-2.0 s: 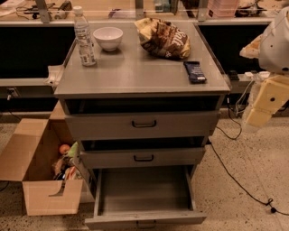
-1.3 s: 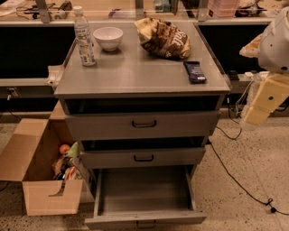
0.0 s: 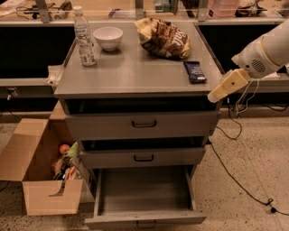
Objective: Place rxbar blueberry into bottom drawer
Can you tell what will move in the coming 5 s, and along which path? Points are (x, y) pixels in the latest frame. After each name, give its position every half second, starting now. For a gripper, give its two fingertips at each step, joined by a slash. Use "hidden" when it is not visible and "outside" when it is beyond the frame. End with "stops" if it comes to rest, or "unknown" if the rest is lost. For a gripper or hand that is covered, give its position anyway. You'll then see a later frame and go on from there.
dark blue RXBAR snack bar: (195, 72) (195, 72) (195, 72) (195, 72) (195, 72) (195, 72) (195, 72) (195, 72) (195, 72) (194, 57) (193, 42)
robot gripper with yellow fingers: (211, 99)/(215, 89) (203, 89)/(208, 80) (193, 83)/(199, 74) (188, 82)/(193, 70) (181, 78)/(188, 65) (176, 77)/(186, 63) (175, 76)/(185, 62) (179, 73)/(186, 64) (184, 70)/(187, 65) (184, 55)/(187, 48) (183, 39)/(187, 30)

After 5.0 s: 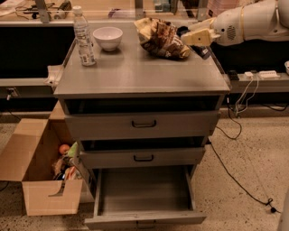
dark blue RXBAR snack bar: (193, 42) (190, 45) (189, 59) (189, 77) (191, 94) (192, 111) (197, 142) (191, 161) (186, 180) (182, 186) (178, 193)
robot gripper with yellow fingers: (183, 39)/(187, 30) (179, 42)/(183, 32) (177, 59)/(179, 44) (177, 78)/(176, 60) (179, 96)/(178, 77) (181, 113)/(180, 94) (185, 145)/(184, 127) (181, 164)/(179, 147) (177, 184)/(175, 167) (173, 189)/(172, 174) (169, 195)/(169, 181)

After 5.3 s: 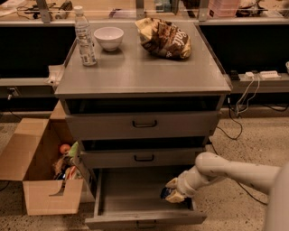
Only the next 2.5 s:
dark blue RXBAR snack bar: (175, 197) (168, 196) (161, 192) (158, 188) (158, 191) (152, 199)
robot gripper with yellow fingers: (167, 199)/(167, 185) (161, 198)/(161, 186) (155, 195)/(155, 183) (151, 191)/(152, 179) (151, 193)/(151, 182) (153, 201)/(153, 176)

